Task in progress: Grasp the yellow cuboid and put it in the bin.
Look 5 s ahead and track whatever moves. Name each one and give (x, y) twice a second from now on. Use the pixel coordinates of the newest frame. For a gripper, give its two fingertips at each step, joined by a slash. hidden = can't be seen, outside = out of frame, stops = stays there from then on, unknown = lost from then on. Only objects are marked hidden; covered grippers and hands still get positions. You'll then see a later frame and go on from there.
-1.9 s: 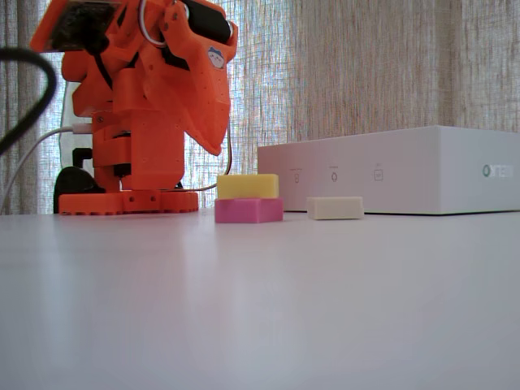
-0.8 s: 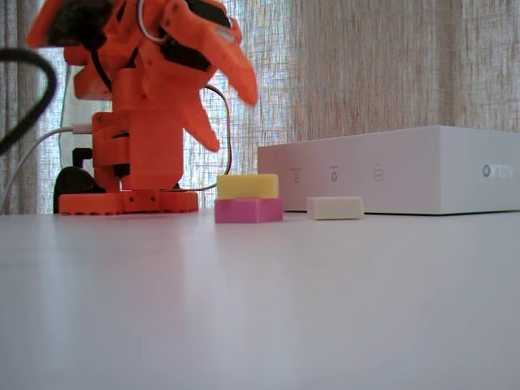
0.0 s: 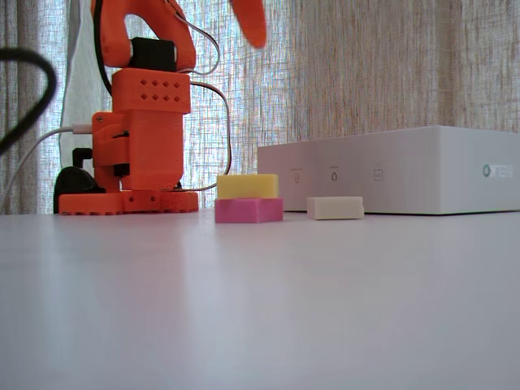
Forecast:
yellow cuboid: (248, 186) (248, 186) (248, 186) (249, 186) (250, 186) (274, 171) (337, 134) (400, 97) hidden hidden hidden
orange robot gripper: (264, 0)/(259, 47) (206, 126)/(221, 152) (235, 163)/(241, 174) (251, 189)/(251, 190) (248, 194)/(249, 192) (275, 174)/(272, 178) (345, 127)/(327, 145) (414, 80)/(383, 111) (347, 74)/(322, 96) (281, 69)/(262, 82) (214, 63)/(201, 67)

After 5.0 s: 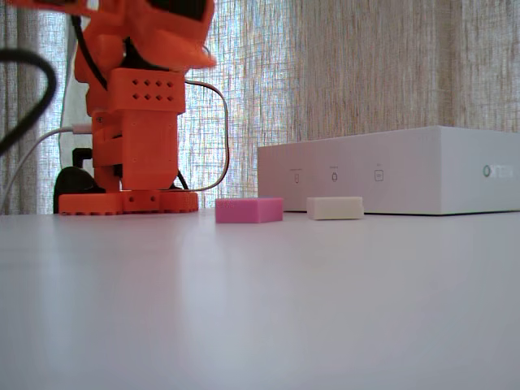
orange robot gripper: (214, 63)/(201, 67) (214, 126)/(207, 144) (214, 134)/(210, 145) stops

